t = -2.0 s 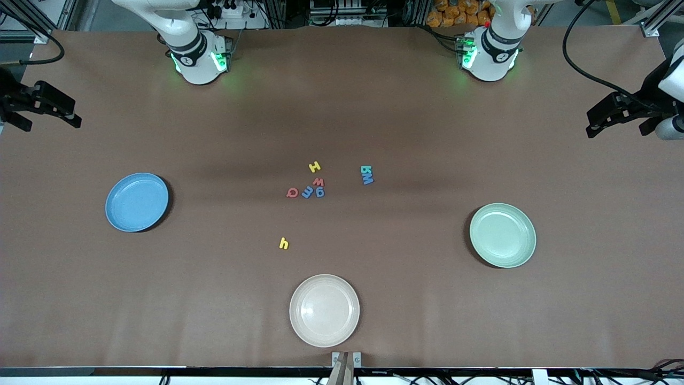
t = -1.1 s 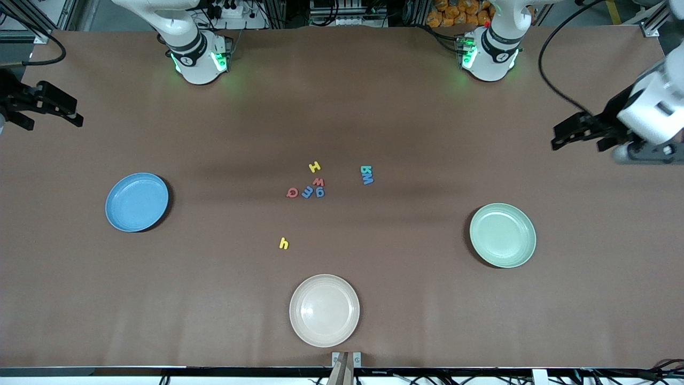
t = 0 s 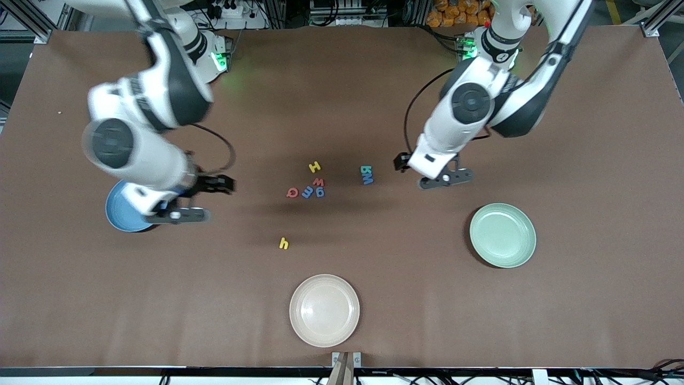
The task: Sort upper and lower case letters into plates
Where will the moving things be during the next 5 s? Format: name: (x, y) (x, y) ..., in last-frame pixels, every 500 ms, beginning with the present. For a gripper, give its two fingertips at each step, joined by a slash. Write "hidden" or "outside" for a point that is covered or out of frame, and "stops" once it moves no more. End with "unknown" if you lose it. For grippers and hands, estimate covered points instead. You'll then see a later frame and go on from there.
blue uppercase W: (368, 179) (368, 179) hidden hidden hidden hidden hidden hidden hidden (491, 232) (491, 232)
robot's left gripper: (401, 170)/(432, 164) (372, 181)/(398, 171) (358, 181)/(382, 173) (361, 181)/(380, 175) (362, 182)/(380, 177) (364, 185)/(374, 181) (420, 219)/(431, 216) (480, 228)/(492, 227) (503, 231)/(515, 230) (480, 229)/(511, 226) (426, 215)/(454, 204)
robot's right gripper: (195, 192)/(230, 191) (252, 192)/(283, 200) (273, 192)/(298, 203) (284, 183)/(308, 196) (291, 183)/(312, 198) (291, 182)/(313, 197) (295, 182)/(316, 197) (296, 181)/(316, 197) (292, 185)/(311, 202) (296, 183)/(315, 200) (303, 191)/(311, 198)

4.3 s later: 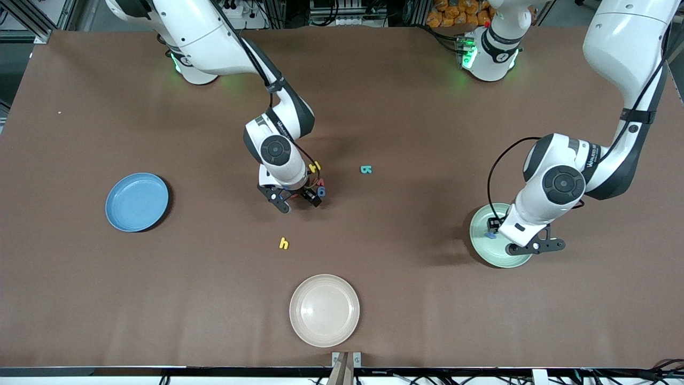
teal uppercase R: (366, 170) (366, 170) (366, 170) (366, 170) hidden hidden hidden hidden hidden (422, 221) hidden
robot's left gripper: (496, 232)/(519, 229) (453, 223)/(483, 218) (404, 203)/(427, 185) (378, 190)/(390, 165) (366, 185)/(371, 160) (365, 183)/(368, 159) (366, 184)/(368, 165) (364, 180)/(366, 171) (376, 197)/(378, 189) (422, 225)/(425, 217) (469, 224)/(474, 217)
robot's right gripper: (295, 184)/(313, 201) (299, 186)/(314, 200) (305, 192)/(310, 197) (288, 199)/(294, 204) (223, 207)/(230, 211) (167, 211)/(175, 214) (123, 207)/(132, 209) (119, 203)/(145, 206) (163, 205)/(190, 207) (229, 203)/(258, 202) (291, 191)/(318, 191)

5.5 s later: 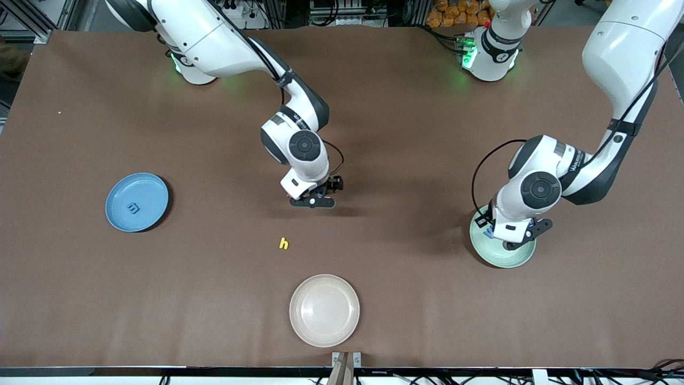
robot's left gripper: (486, 219)/(493, 214) (498, 219)/(506, 215) (498, 226)/(522, 216) (486, 228)/(513, 213) (471, 230)/(498, 213) (449, 225)/(476, 207) (385, 202)/(413, 186) (317, 184)/(344, 172) (301, 176)/(326, 167) (303, 171)/(324, 163) (304, 171)/(322, 162)
robot's right gripper: (305, 189)/(332, 190) (307, 190)/(333, 191) (309, 192)/(336, 193) (313, 193)/(333, 194) (321, 194)/(328, 194) (285, 214)/(293, 215) (208, 223)/(217, 224) (145, 223)/(154, 222) (127, 223)/(138, 221) (118, 225)/(145, 219) (121, 227)/(148, 220)

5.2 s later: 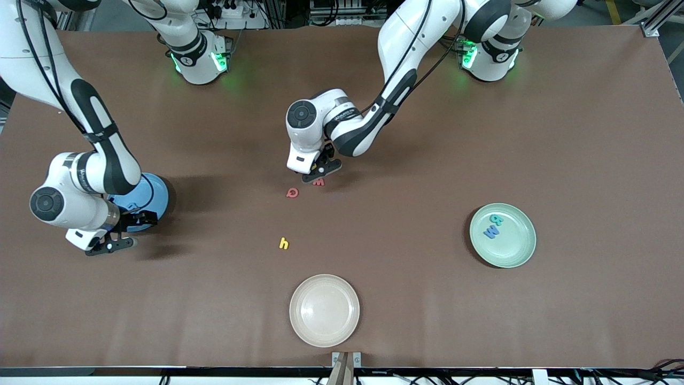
robot's left gripper: (304, 171)/(322, 162) (307, 170)/(320, 164) (313, 181)/(322, 177) (373, 202)/(384, 198) (462, 224)/(474, 221) (503, 228)/(515, 227) (511, 234)/(529, 233) (509, 235)/(541, 234) (510, 228)/(544, 227) (496, 224)/(530, 225) (449, 218)/(484, 215)
robot's right gripper: (126, 229)/(154, 222) (134, 233)/(162, 227) (154, 235)/(182, 231) (201, 236)/(230, 233) (245, 234)/(274, 236) (286, 217)/(314, 220) (310, 194)/(336, 195) (302, 187)/(328, 189) (306, 182)/(332, 185) (311, 183)/(329, 184) (314, 184)/(325, 185)

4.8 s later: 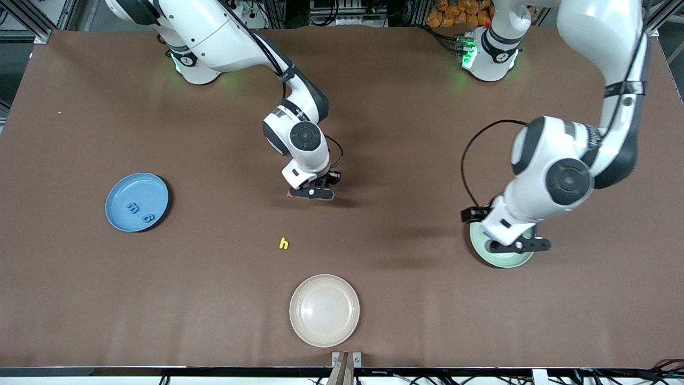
robot's left gripper: (470, 221)/(504, 219) (417, 214)/(451, 208) (356, 211)/(387, 202) (310, 192)/(340, 201) (295, 190)/(316, 209) (281, 178)/(298, 198) (282, 179)/(299, 199) (282, 182)/(298, 200) (282, 183)/(296, 199) stops
robot's right gripper: (315, 183)/(326, 184) (298, 195)/(309, 197) (236, 214)/(248, 217) (183, 220)/(194, 223) (140, 215)/(151, 216) (137, 206)/(150, 206) (115, 210)/(142, 207) stops

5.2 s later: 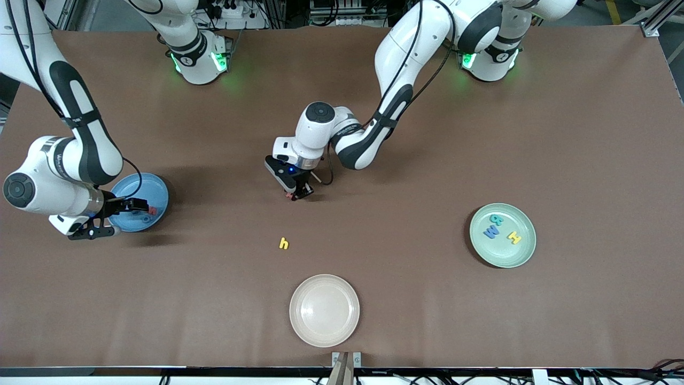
red uppercase Q: (291, 194) (289, 199) (327, 226) hidden hidden (506, 236) stops
robot's left gripper: (286, 191)/(293, 199) (280, 195)/(287, 202) (336, 227)/(348, 233) (459, 225)/(471, 227) (499, 223)/(511, 223) (506, 229)/(534, 230) (538, 211)/(579, 211) (562, 182)/(605, 179) (587, 156)/(632, 151) (592, 153)/(638, 148) (599, 144)/(644, 138)
robot's right gripper: (119, 211)/(146, 208) (121, 212)/(149, 208) (167, 224)/(196, 215) (234, 218)/(264, 217) (268, 233)/(297, 235) (273, 239)/(301, 243) (269, 236)/(296, 243) (273, 236)/(299, 243) (275, 241)/(301, 248) (279, 244)/(293, 248) (280, 244)/(287, 246)

